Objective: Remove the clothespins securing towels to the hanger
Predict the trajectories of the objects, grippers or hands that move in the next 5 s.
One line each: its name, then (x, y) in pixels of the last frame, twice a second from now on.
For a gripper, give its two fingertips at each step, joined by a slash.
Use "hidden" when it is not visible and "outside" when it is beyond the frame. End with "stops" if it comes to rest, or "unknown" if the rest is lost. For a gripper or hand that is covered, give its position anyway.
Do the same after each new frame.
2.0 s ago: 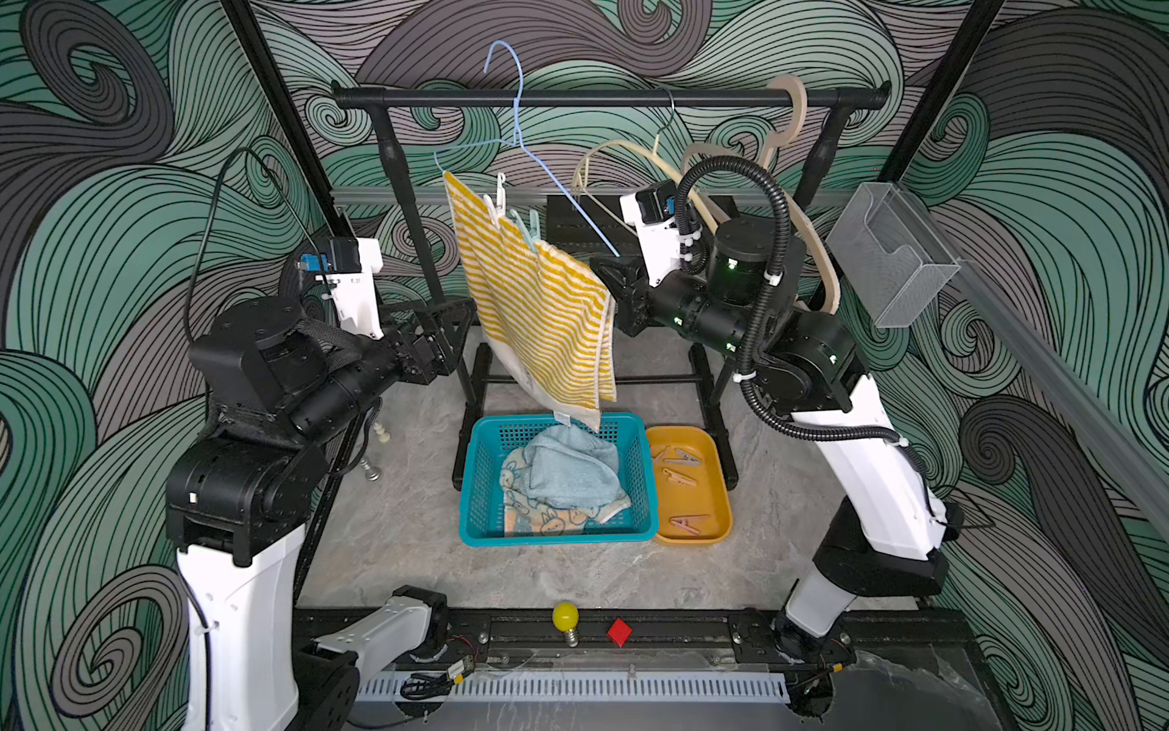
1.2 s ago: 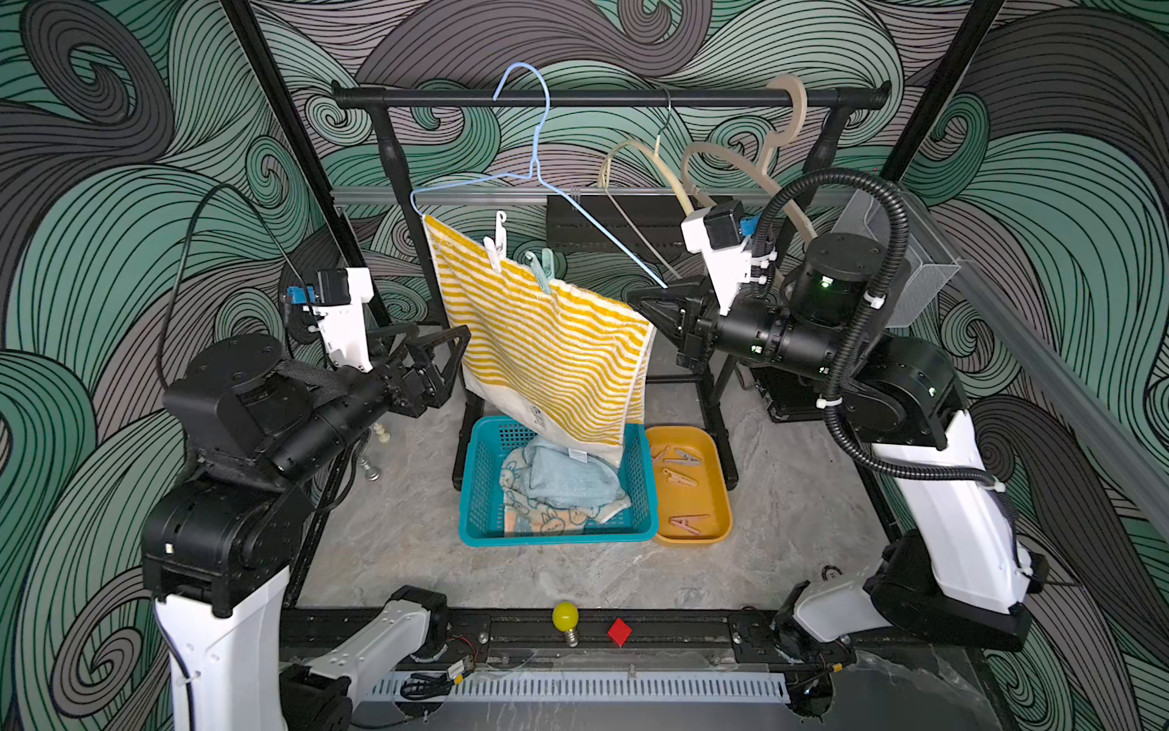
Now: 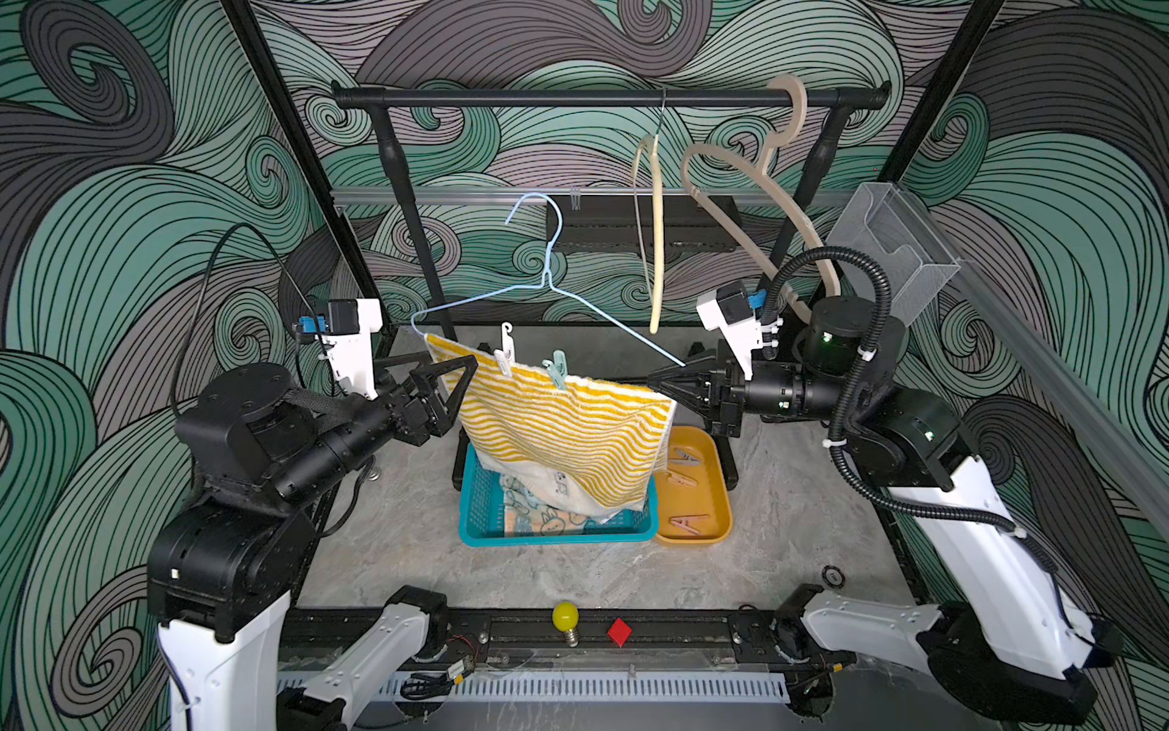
light blue wire hanger: (548, 307) (540, 357) (533, 383) (528, 394) (526, 398) (528, 396) (531, 395) (535, 408) (539, 420) stops
yellow striped towel: (561, 433) (562, 462) (561, 480) (556, 484) (554, 484) (555, 484) (555, 483) (556, 487) stops
white clothespin: (506, 351) (499, 396) (495, 431) (494, 442) (492, 444) (495, 438) (499, 436) (510, 448) (521, 460) (531, 469) (535, 468)
teal clothespin: (555, 369) (547, 409) (537, 431) (536, 439) (536, 442) (539, 440) (542, 438) (552, 445) (561, 452) (570, 457) (577, 455)
robot's left gripper: (435, 354)/(476, 359) (450, 381)/(488, 387) (466, 401)/(501, 406) (477, 399)/(511, 406) (506, 382)/(534, 386) (508, 357)/(530, 360) (528, 357)/(530, 357) (527, 362)/(529, 362) (537, 369)/(538, 370) (554, 389)/(556, 389) (564, 383)/(565, 384)
robot's right gripper: (648, 379)/(649, 378) (627, 412)/(627, 411) (610, 428)/(610, 427) (607, 426)/(607, 425) (606, 429)/(606, 428) (609, 426)/(609, 425) (608, 422)/(609, 421) (622, 400)/(631, 388) (642, 404)/(652, 389) (613, 463)/(621, 444) (596, 486)/(603, 461)

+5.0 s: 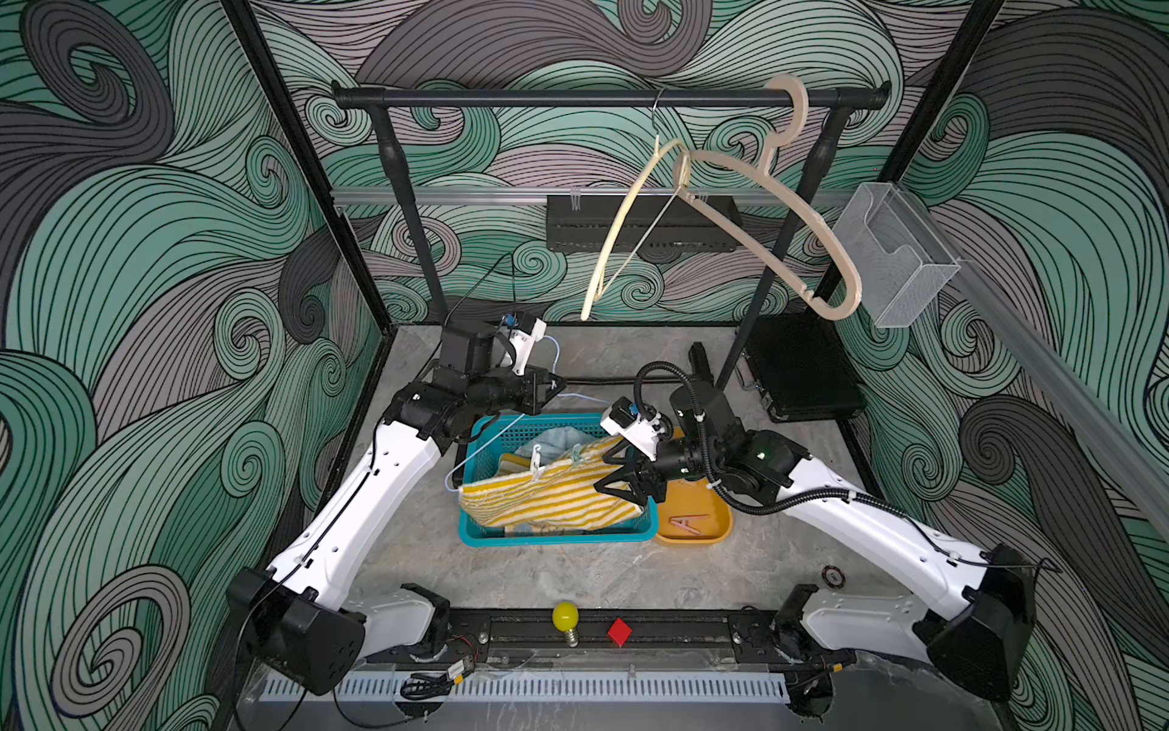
teal clothespin: (577, 455) (585, 463) (588, 466) (587, 466) (587, 466) (586, 461) (583, 449) (612, 441) (662, 435) (689, 443) (699, 458)
robot's right gripper: (596, 486)/(603, 460) (590, 481)/(597, 454) (581, 476)/(586, 452) (578, 479)/(581, 460) (577, 474)/(579, 461) (576, 469)/(578, 460) (575, 459)/(577, 451) (582, 434)/(585, 427) (647, 416)/(654, 410) (691, 434)/(699, 431) (696, 448)/(703, 447)

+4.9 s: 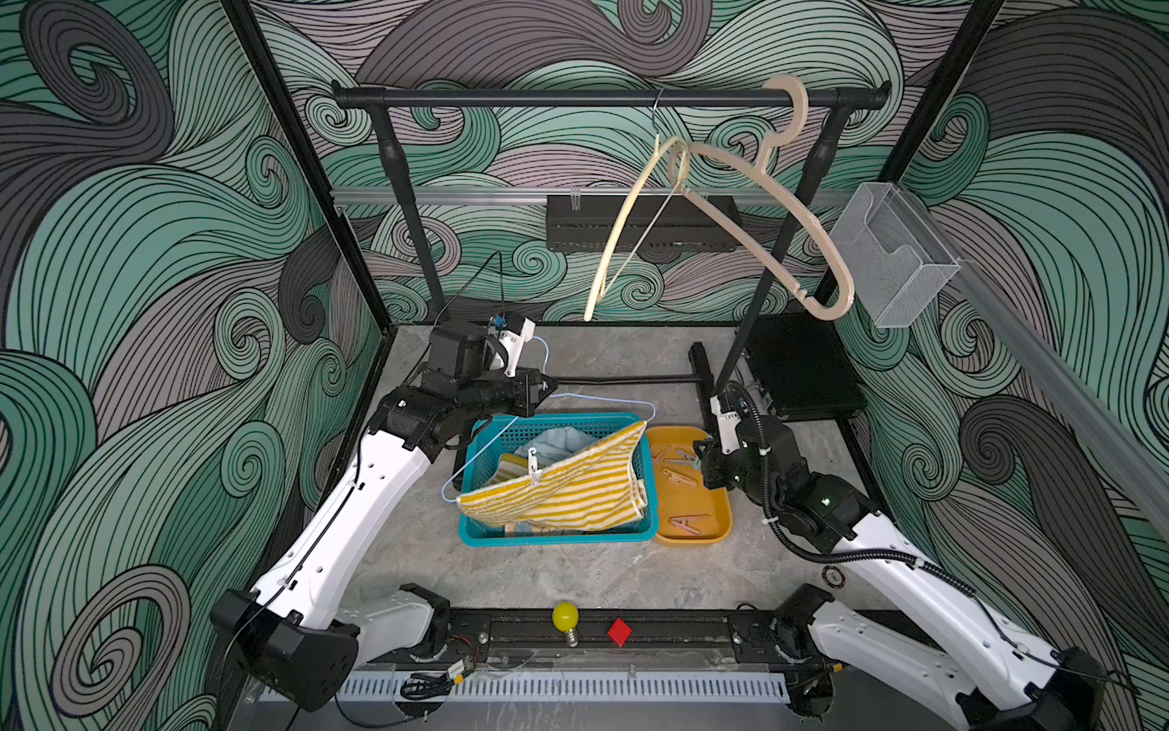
teal clothespin: (700, 455) (696, 470) (693, 485) (690, 497) stops
robot's right gripper: (696, 444)/(704, 443) (694, 464)/(702, 464) (693, 481)/(700, 481) (684, 487)/(703, 488) (674, 459)/(699, 457) (645, 454)/(662, 437) (601, 485)/(607, 459) (570, 494)/(573, 466) (553, 503)/(555, 473) (544, 501)/(548, 471) (536, 494)/(540, 465)

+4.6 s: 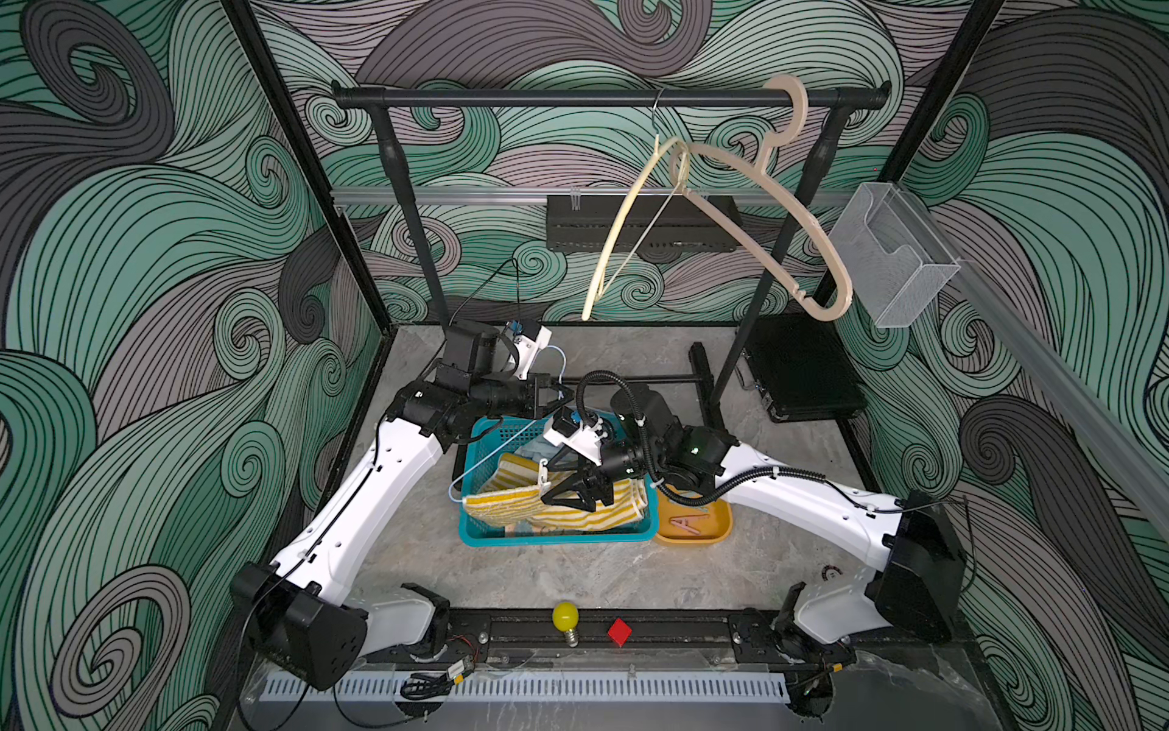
robot's right gripper: (543, 500)/(546, 470) (535, 493)/(539, 466) (532, 489)/(534, 471) (532, 478)/(533, 476) (531, 475)/(532, 471) (531, 467)/(533, 464) (534, 454)/(535, 452) (536, 449)/(537, 448) (541, 462)/(551, 436) (555, 491)/(558, 461) (543, 511)/(544, 479)

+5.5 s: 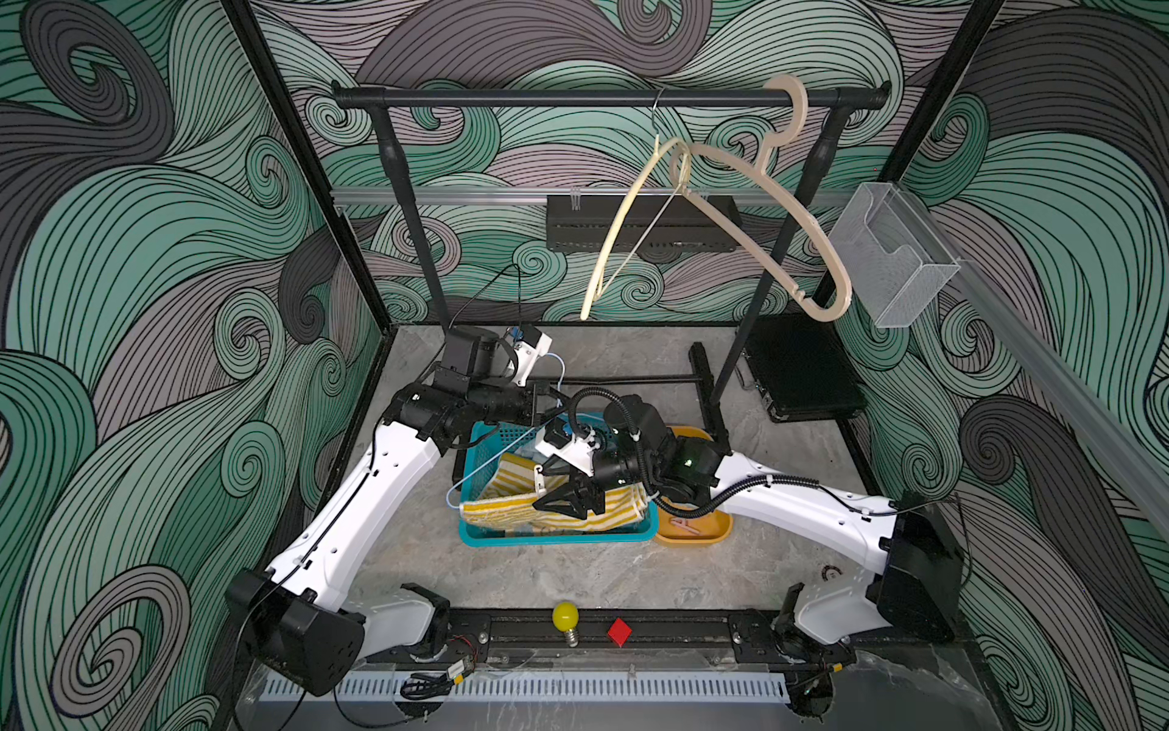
robot's right gripper: (535, 506)/(538, 474) (530, 503)/(534, 476) (528, 505)/(531, 481) (526, 496)/(528, 481) (526, 491)/(528, 481) (531, 485)/(534, 476) (534, 483)/(538, 475) (537, 465)/(541, 456) (544, 465)/(548, 456) (541, 478)/(545, 469) (533, 483)/(542, 462)

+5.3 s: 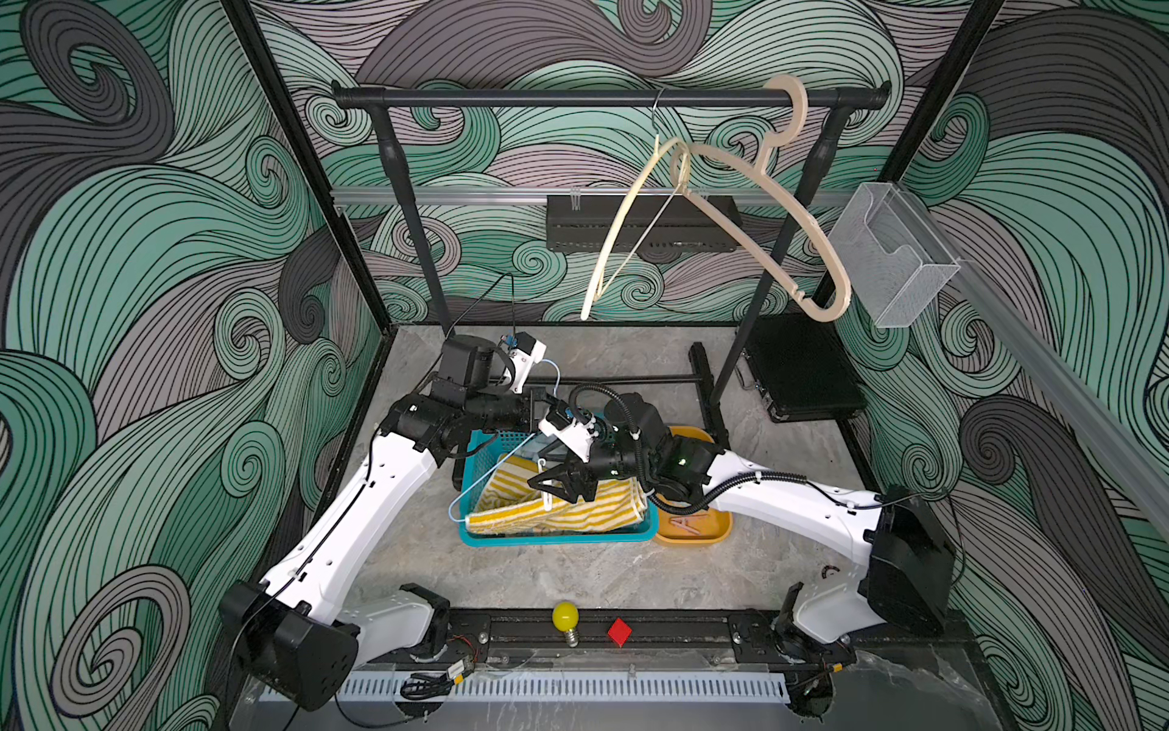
robot's right gripper: (530, 482)/(539, 456) (533, 496)/(539, 470) (530, 496)/(534, 471) (528, 492)/(532, 471) (528, 496)/(531, 478) (527, 492)/(528, 482) (525, 486)/(525, 483) (529, 475)/(530, 473) (532, 478)/(541, 455) (535, 494)/(538, 467) (538, 505)/(540, 477)

